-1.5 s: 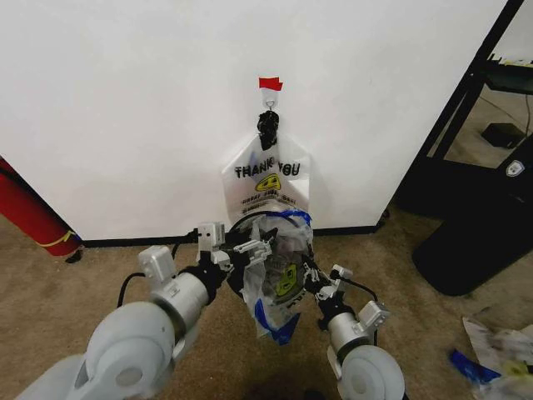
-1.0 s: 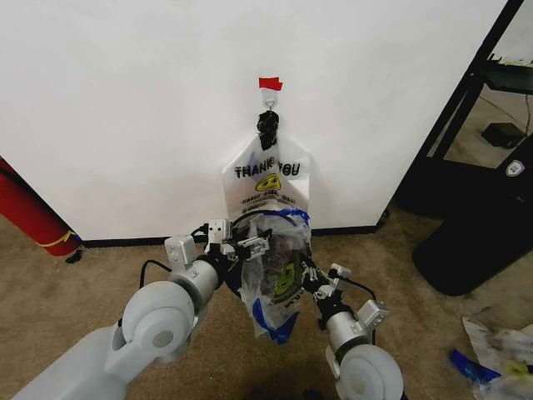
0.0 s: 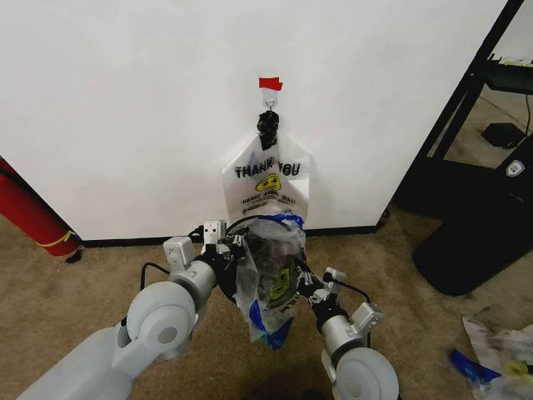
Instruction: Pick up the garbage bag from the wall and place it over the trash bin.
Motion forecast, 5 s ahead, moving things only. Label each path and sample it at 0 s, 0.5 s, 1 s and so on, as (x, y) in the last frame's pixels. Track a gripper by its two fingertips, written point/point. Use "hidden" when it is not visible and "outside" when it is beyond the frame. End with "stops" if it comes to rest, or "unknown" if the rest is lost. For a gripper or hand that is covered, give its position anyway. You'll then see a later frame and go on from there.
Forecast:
clear plastic bag with blue handles: (270, 276) (266, 271) (263, 267) (264, 265) (268, 265) (271, 263) (270, 261) (268, 261) (266, 262) (270, 260) (280, 253)
round trash bin with black rim: (261, 267) (261, 267) (261, 267) (265, 266) (269, 265) (272, 261) (271, 259) (269, 259) (268, 260) (272, 258) (285, 253)
robot's left gripper: (248, 228)/(248, 228) (241, 218)/(241, 218) (220, 218)/(221, 218) (212, 225)/(212, 225) (211, 232)/(211, 232) (203, 224)/(218, 222) (226, 257)/(260, 256) (242, 266)/(272, 265) (248, 269)/(262, 269) (252, 272)/(252, 272) (242, 272)/(242, 272)
robot's right gripper: (298, 259)/(298, 259) (296, 264)/(296, 264) (297, 266)/(297, 266) (306, 263)/(306, 262) (311, 259)/(311, 259) (310, 256)/(310, 256) (313, 254)/(312, 254) (308, 256)/(307, 255) (307, 256)/(306, 255) (309, 255)/(309, 255) (325, 252)/(324, 252)

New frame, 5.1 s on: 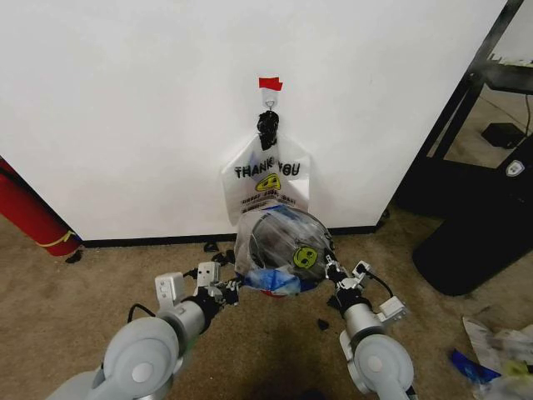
clear plastic bag with blue handles: (282, 251) (278, 253) (275, 255) (280, 258) (282, 264) (282, 264) (281, 263) (280, 262) (278, 260) (275, 261) (272, 263)
round trash bin with black rim: (287, 252) (282, 253) (277, 256) (284, 255) (286, 258) (285, 259) (283, 259) (282, 258) (280, 258) (277, 259) (274, 262)
robot's left gripper: (242, 276)/(242, 276) (246, 288)/(246, 288) (237, 278)/(237, 278) (222, 278)/(233, 279) (215, 252)/(239, 254) (255, 248)/(261, 249) (277, 261)/(277, 261) (287, 257)/(287, 257) (298, 257)/(298, 257) (295, 263)/(295, 263) (294, 266)/(294, 266)
robot's right gripper: (326, 251)/(326, 251) (326, 251)/(325, 250) (317, 254)/(317, 253) (324, 253)/(323, 253) (325, 254)/(325, 254) (323, 251)/(323, 251) (325, 249)/(325, 249) (320, 250)/(319, 250) (320, 248)/(320, 248) (316, 249)/(315, 249) (313, 252)/(312, 252)

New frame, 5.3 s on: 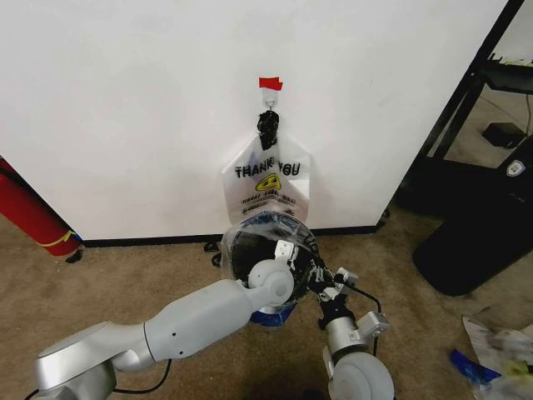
clear plastic bag with blue handles: (269, 265) (279, 263) (281, 263) (281, 262) (280, 262) (281, 263) (276, 265) (272, 267) (279, 266) (268, 270) (274, 269)
round trash bin with black rim: (272, 264) (281, 261) (283, 261) (282, 260) (280, 262) (281, 262) (277, 264) (272, 266) (280, 264) (270, 270) (275, 268)
robot's left gripper: (294, 267)/(294, 267) (285, 261)/(285, 261) (295, 235)/(295, 235) (291, 241)/(291, 242) (288, 240)/(288, 240) (295, 249)/(295, 249) (296, 257)/(296, 257) (299, 260)/(299, 260) (290, 260)/(290, 261) (291, 274)/(291, 274) (293, 271)/(293, 272)
robot's right gripper: (312, 253)/(312, 253) (320, 253)/(320, 253) (323, 253)/(323, 253) (322, 253)/(321, 252) (318, 253)/(318, 252) (319, 253)/(319, 253) (315, 255)/(314, 255) (310, 256)/(310, 256) (317, 254)/(316, 254) (306, 258)/(306, 258) (307, 258)/(306, 258)

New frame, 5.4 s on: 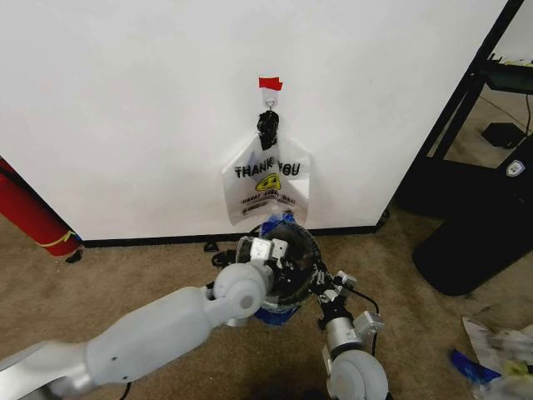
clear plastic bag with blue handles: (278, 268) (281, 269) (277, 272) (276, 272) (275, 273) (273, 273) (271, 273) stops
round trash bin with black rim: (279, 266) (282, 266) (277, 268) (276, 269) (275, 269) (274, 272) (272, 275) stops
robot's left gripper: (291, 263)/(291, 263) (281, 246)/(287, 248) (257, 223)/(279, 234) (266, 222)/(276, 228) (267, 229)/(267, 229) (259, 216)/(259, 216) (250, 212)/(250, 212) (255, 219)/(255, 219) (233, 207)/(246, 214) (203, 191)/(233, 198) (207, 230)/(237, 234)
robot's right gripper: (314, 258)/(314, 258) (319, 261)/(319, 261) (316, 262)/(315, 262) (315, 262)/(315, 262) (314, 262)/(314, 262) (312, 263)/(312, 263) (311, 265)/(311, 265) (310, 266)/(309, 266) (312, 265)/(312, 265) (317, 266)/(317, 265) (336, 263)/(336, 263)

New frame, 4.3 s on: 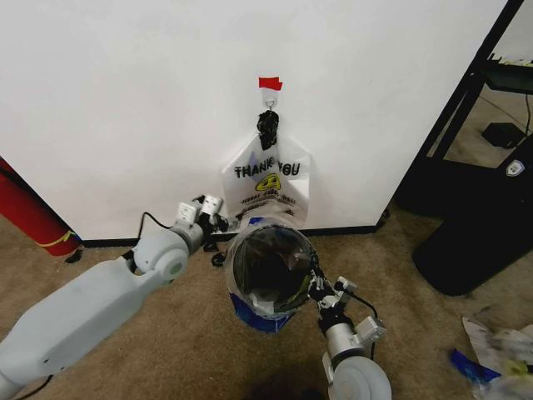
clear plastic bag with blue handles: (270, 273) (270, 275) (271, 278) (264, 283) (255, 288) stops
round trash bin with black rim: (272, 273) (272, 276) (272, 279) (265, 283) (256, 288) stops
robot's left gripper: (218, 202)/(241, 211) (203, 207)/(235, 212) (202, 239)/(233, 243) (169, 225)/(203, 223) (139, 227)/(175, 221) (145, 229)/(181, 224) (188, 246)/(223, 254) (216, 277)/(246, 293) (216, 278)/(245, 293) (212, 270)/(242, 284) (181, 244)/(216, 245)
robot's right gripper: (312, 264)/(312, 264) (331, 261)/(331, 261) (330, 269)/(330, 269) (317, 272)/(317, 272) (298, 276)/(288, 268) (310, 283)/(290, 272) (313, 283)/(293, 269) (314, 283)/(294, 269) (310, 279)/(295, 263) (310, 275)/(295, 261) (345, 280)/(321, 276)

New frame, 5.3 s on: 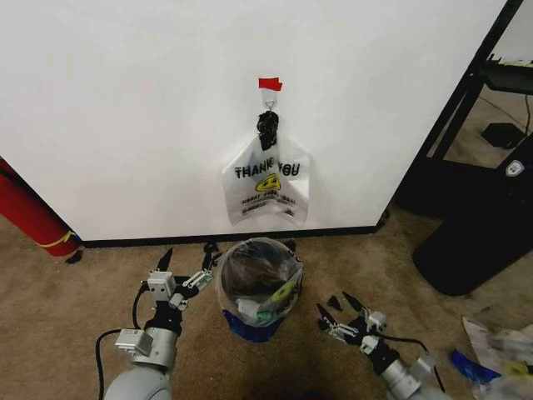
robot's left gripper: (173, 250)/(209, 249) (171, 243)/(208, 244) (174, 244)/(211, 245) (174, 245)/(211, 245) (175, 245)/(211, 245) (175, 245)/(211, 246) (175, 245)/(212, 246) (174, 247)/(211, 247) (175, 247)/(211, 248) (168, 246)/(205, 246) (147, 246)/(185, 245)
robot's right gripper: (342, 295)/(321, 306) (322, 282)/(310, 291) (306, 282)/(303, 286) (306, 283)/(306, 283) (312, 281)/(310, 282) (306, 279)/(301, 281) (302, 282)/(302, 283) (302, 284)/(302, 284) (301, 296)/(301, 296) (341, 273)/(337, 273) (414, 272)/(381, 269)

